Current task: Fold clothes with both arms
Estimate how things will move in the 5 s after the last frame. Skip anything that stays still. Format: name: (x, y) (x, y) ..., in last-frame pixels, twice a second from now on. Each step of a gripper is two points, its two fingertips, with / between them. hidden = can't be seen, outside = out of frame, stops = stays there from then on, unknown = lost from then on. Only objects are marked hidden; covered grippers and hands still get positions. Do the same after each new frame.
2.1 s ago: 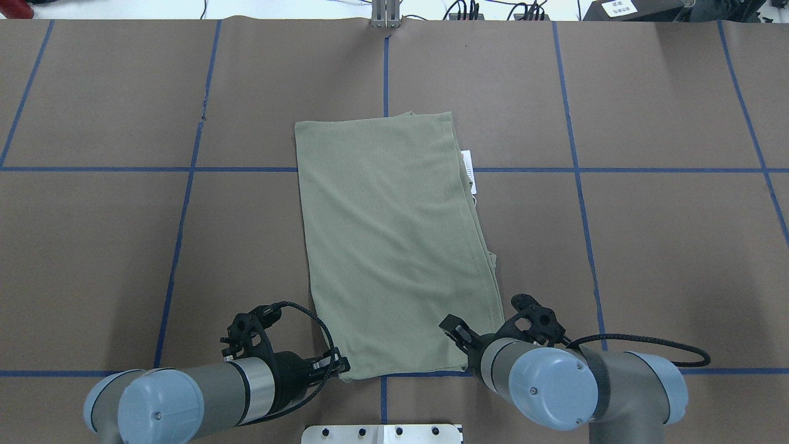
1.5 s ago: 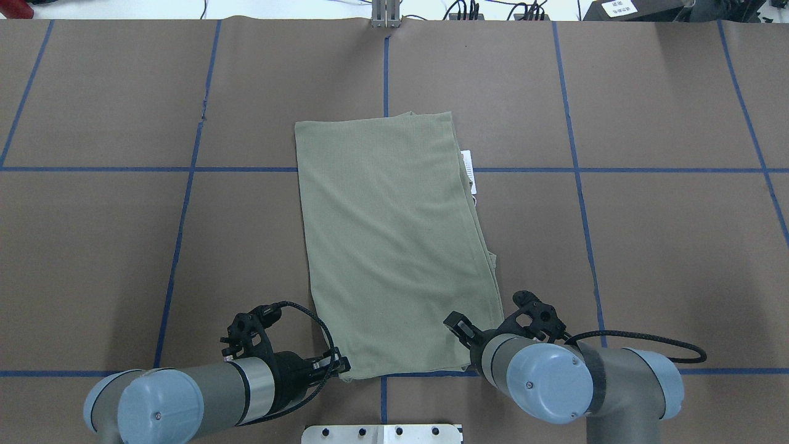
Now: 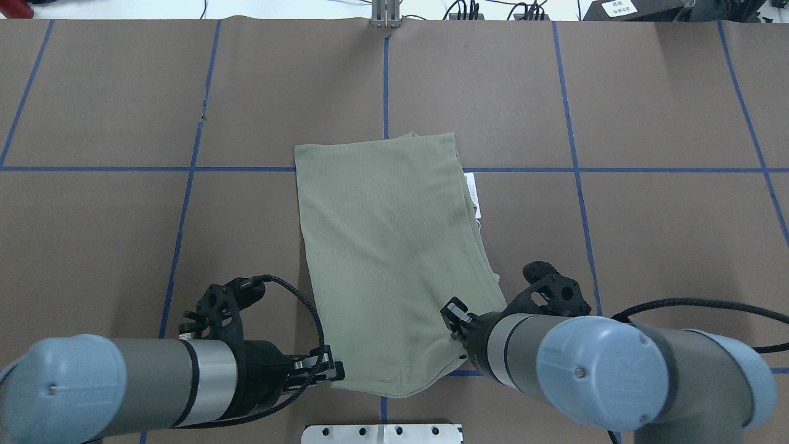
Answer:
olive green shirt: (393, 263) (385, 292) (387, 276) (386, 269) stops
robot's left gripper: (340, 370)/(341, 370) (319, 341)/(320, 340) (316, 250)/(317, 250) (306, 219)/(307, 219) (308, 216)/(309, 216) (283, 199)/(312, 198) (247, 178)/(291, 180) (247, 177)/(291, 178) (247, 176)/(291, 177) (246, 173)/(290, 174) (197, 144)/(241, 150)
robot's right gripper: (456, 333)/(459, 336) (460, 329)/(463, 332) (435, 272)/(438, 274) (425, 236)/(427, 238) (423, 222)/(426, 224) (407, 198)/(436, 213) (378, 253)/(427, 263) (392, 253)/(438, 254) (438, 166)/(480, 166) (472, 109)/(515, 104) (529, 78)/(573, 72)

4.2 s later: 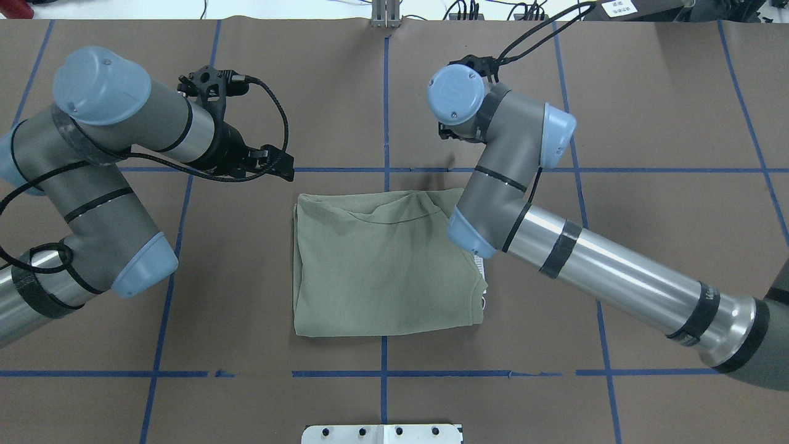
robot's left gripper: (247, 175)/(291, 177) (240, 168)/(285, 168) (162, 127)/(206, 138) outside/(37, 109) outside outside outside outside outside stops
robot's right gripper: (460, 138)/(503, 135) (475, 100)/(519, 96) (574, 70)/(618, 59) (747, 69)/outside outside outside outside stops

